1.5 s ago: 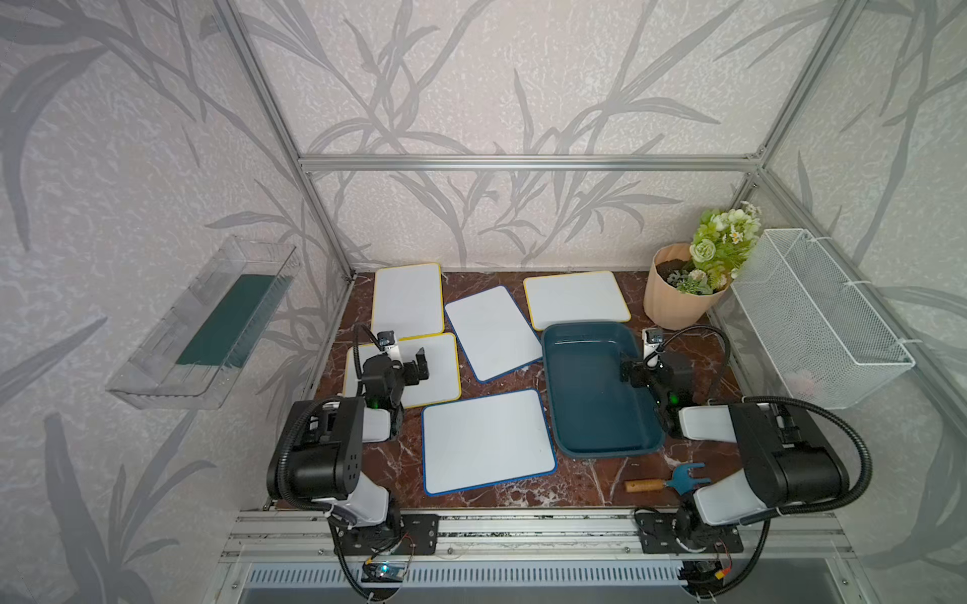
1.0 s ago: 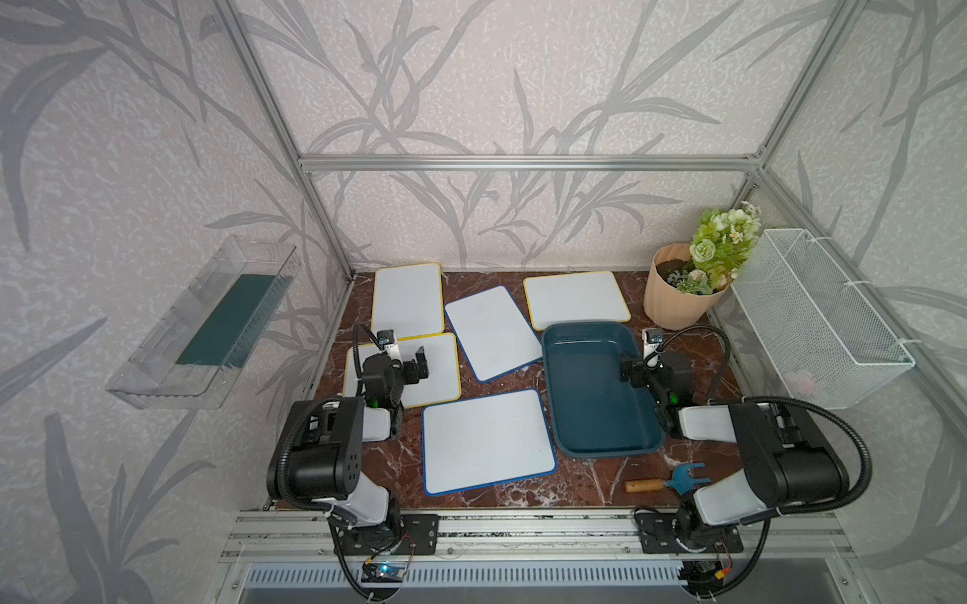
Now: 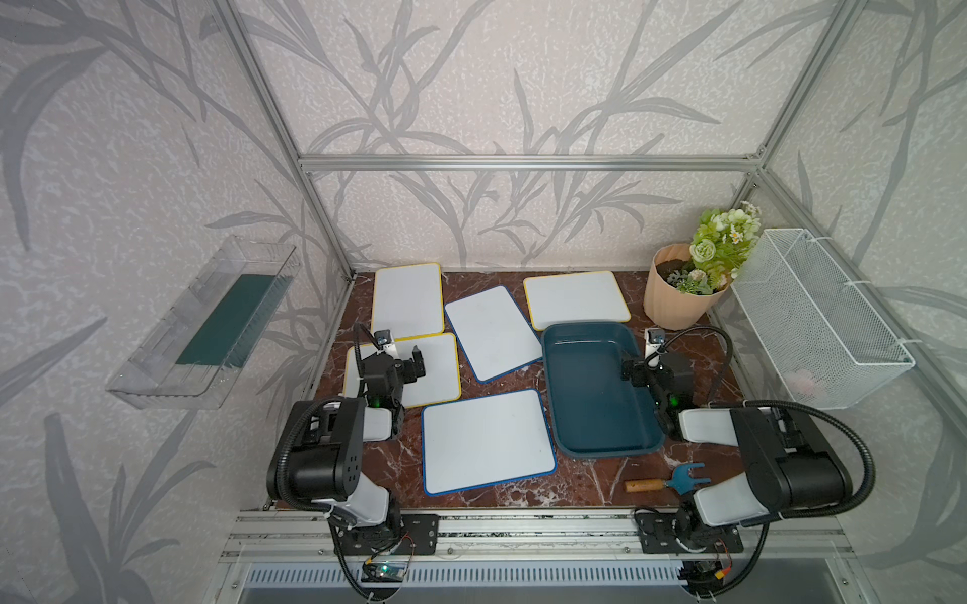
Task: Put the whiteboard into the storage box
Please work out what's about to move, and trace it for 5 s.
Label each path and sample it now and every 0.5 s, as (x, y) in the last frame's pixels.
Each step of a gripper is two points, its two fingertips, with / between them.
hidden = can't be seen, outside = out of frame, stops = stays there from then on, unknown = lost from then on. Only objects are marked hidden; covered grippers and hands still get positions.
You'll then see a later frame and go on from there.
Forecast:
robot's left gripper: (379, 353)/(416, 348) (379, 336)/(418, 330) (396, 329)/(431, 326) (428, 339)/(455, 332) (458, 352)/(481, 341) (458, 359)/(480, 348) (446, 360)/(467, 348) (454, 357)/(475, 346) (462, 359)/(483, 348) (453, 360)/(474, 348) (453, 359)/(473, 347)
robot's right gripper: (625, 353)/(661, 350) (624, 346)/(664, 344) (597, 325)/(638, 320) (511, 329)/(546, 318) (495, 338)/(528, 328) (488, 336)/(520, 327) (484, 330)/(515, 323) (490, 327)/(520, 322) (490, 324)/(520, 319) stops

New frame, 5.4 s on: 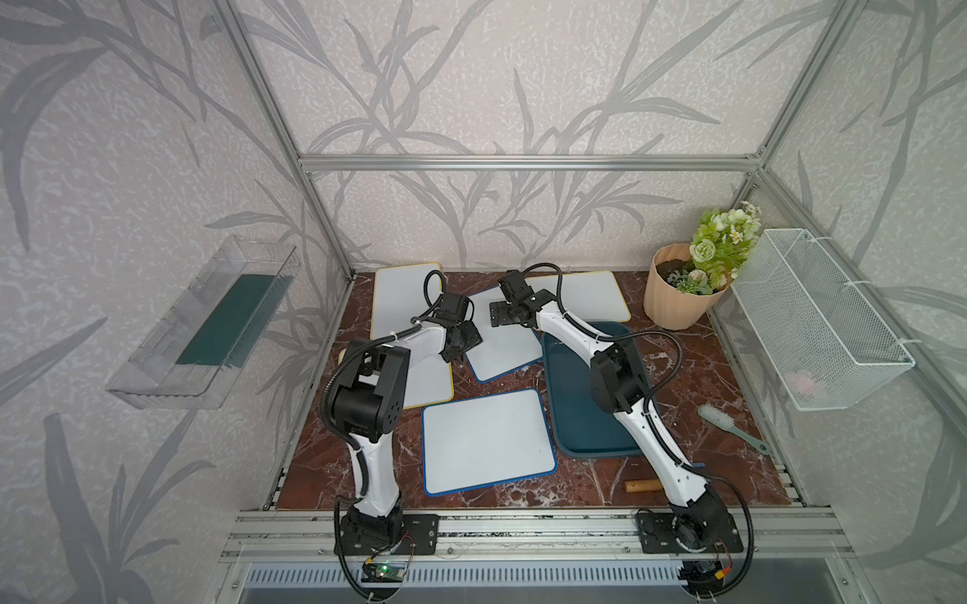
robot's left gripper: (456, 350)/(476, 338) (461, 342)/(480, 330) (460, 335)/(479, 324) (456, 334)/(476, 323) (457, 334)/(477, 326) (457, 333)/(476, 324) (454, 329)/(473, 320) stops

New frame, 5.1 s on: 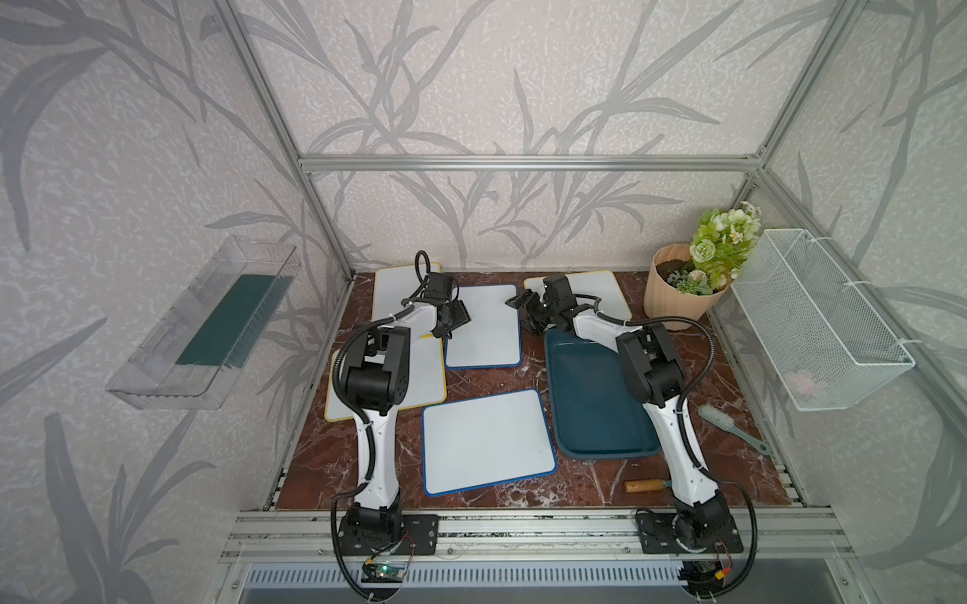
blue-rimmed whiteboard: (483, 325) (487, 324) (488, 322) (488, 318) (488, 316) (488, 314) (495, 306) (525, 321) (563, 344) (602, 367) (605, 380)
robot's left gripper: (450, 328)/(468, 318) (454, 327)/(472, 316) (454, 326)/(472, 316) (455, 326)/(472, 316) (456, 327)/(474, 316) (457, 328)/(474, 316) (462, 333)/(480, 322) (472, 330)/(492, 322) (496, 347)/(517, 342) (517, 349)/(538, 345) (530, 349)/(548, 346)
robot's right gripper: (504, 303)/(516, 323) (494, 314)/(504, 331) (499, 317)/(506, 328) (502, 306)/(508, 315) (504, 299)/(507, 304) (507, 300)/(508, 301) (510, 295)/(512, 296) (561, 264)/(562, 265) (627, 293)/(629, 294) (626, 341)/(628, 342) (621, 360)/(622, 361)

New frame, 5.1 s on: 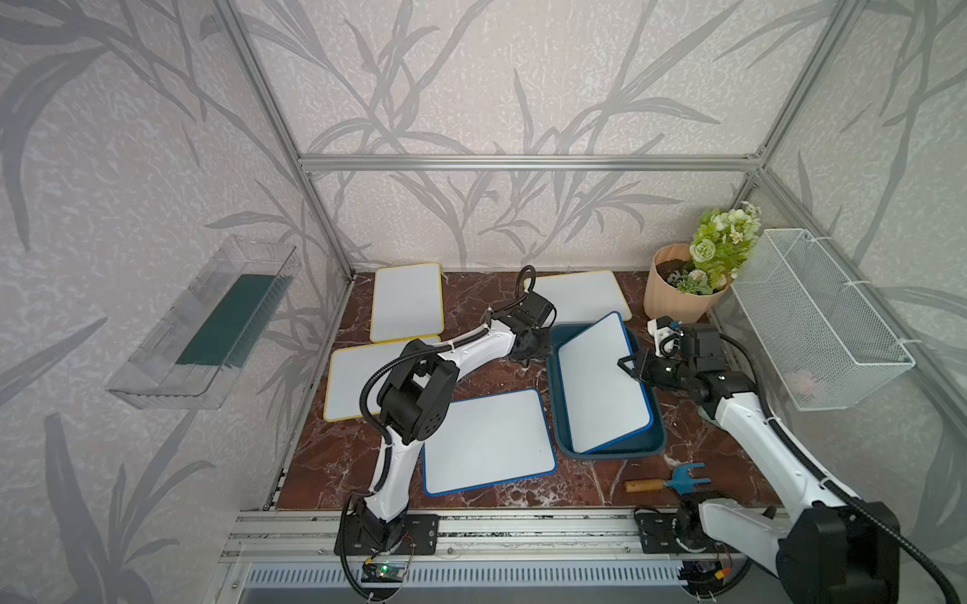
robot's left gripper: (530, 350)/(548, 347) (533, 350)/(549, 348) (532, 347)/(547, 344) (534, 354)/(549, 350) (538, 357)/(553, 352) (545, 358)/(559, 353) (537, 356)/(557, 351) (497, 359)/(523, 353) (462, 380)/(489, 373) (448, 392)/(476, 385) (444, 398)/(472, 389)
robot's right gripper: (619, 362)/(620, 363) (613, 361)/(615, 363) (610, 355)/(611, 356) (605, 358)/(615, 365) (605, 357)/(622, 365) (609, 354)/(634, 363) (614, 350)/(646, 360) (587, 342)/(624, 343) (525, 390)/(560, 379) (503, 403)/(538, 406) (490, 388)/(520, 406)

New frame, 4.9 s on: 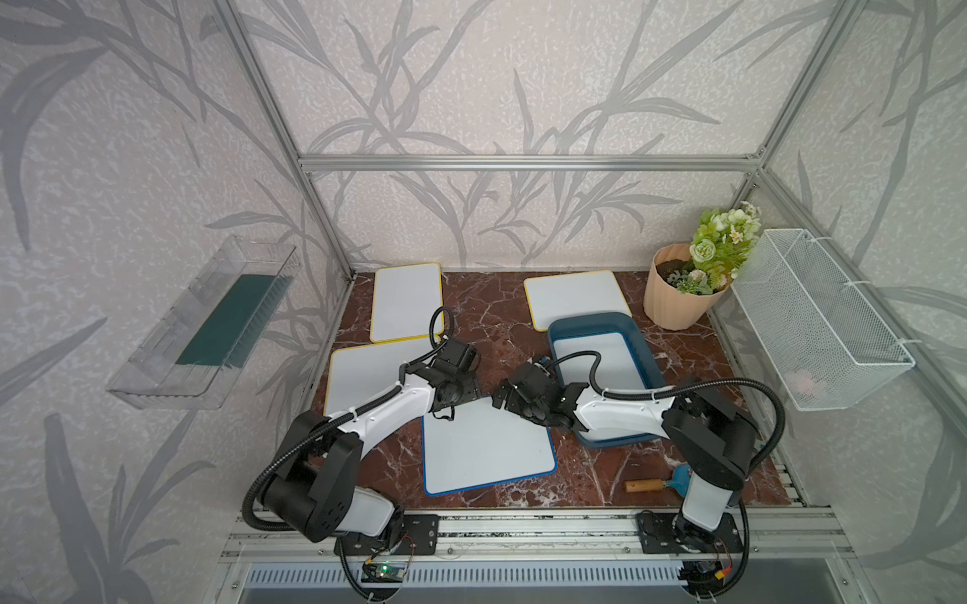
blue-rimmed whiteboard: (486, 441) (486, 441) (492, 421) (495, 403) (494, 390) stops
robot's left gripper: (445, 397)/(473, 389) (443, 396)/(469, 388) (438, 401)/(465, 392) (436, 404)/(462, 395) (440, 406)/(466, 397) (450, 397)/(476, 391) (455, 382)/(481, 379) (451, 375)/(478, 373) stops
robot's right gripper: (494, 394)/(525, 408) (489, 375)/(516, 397) (481, 354)/(507, 374) (451, 343)/(478, 355) (446, 342)/(475, 346) (489, 336)/(521, 338) (510, 375)/(545, 382) (517, 365)/(551, 374) (526, 360)/(560, 371) (514, 371)/(546, 386) (505, 361)/(536, 375)

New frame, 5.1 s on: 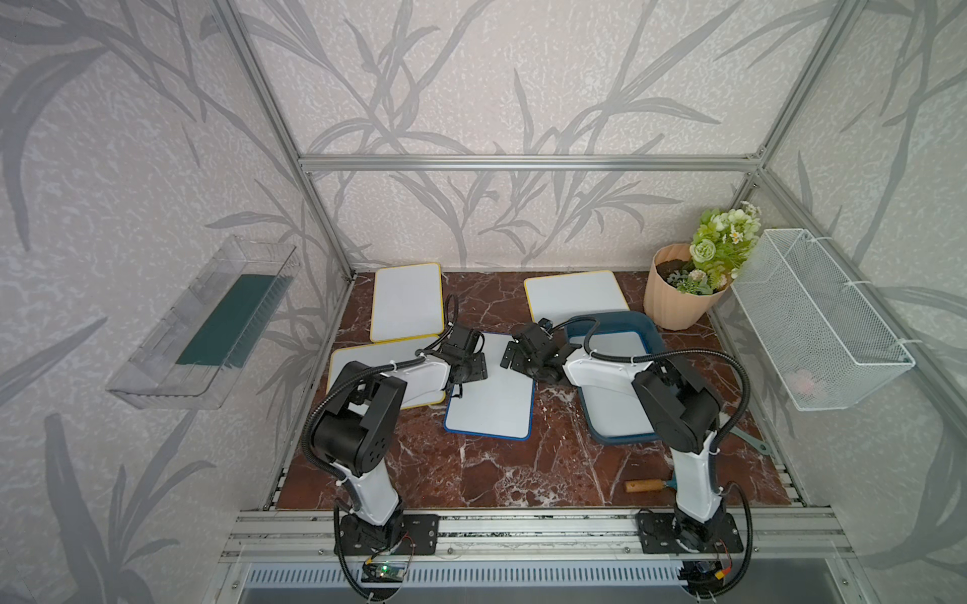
robot's right gripper: (504, 357)/(535, 370) (504, 351)/(535, 358) (516, 366)/(549, 369) (504, 376)/(538, 379) (505, 366)/(536, 377) (507, 363)/(535, 377) (509, 363)/(532, 380) (502, 375)/(518, 392) (503, 376)/(519, 392) (508, 358)/(522, 370) (514, 355)/(526, 365)

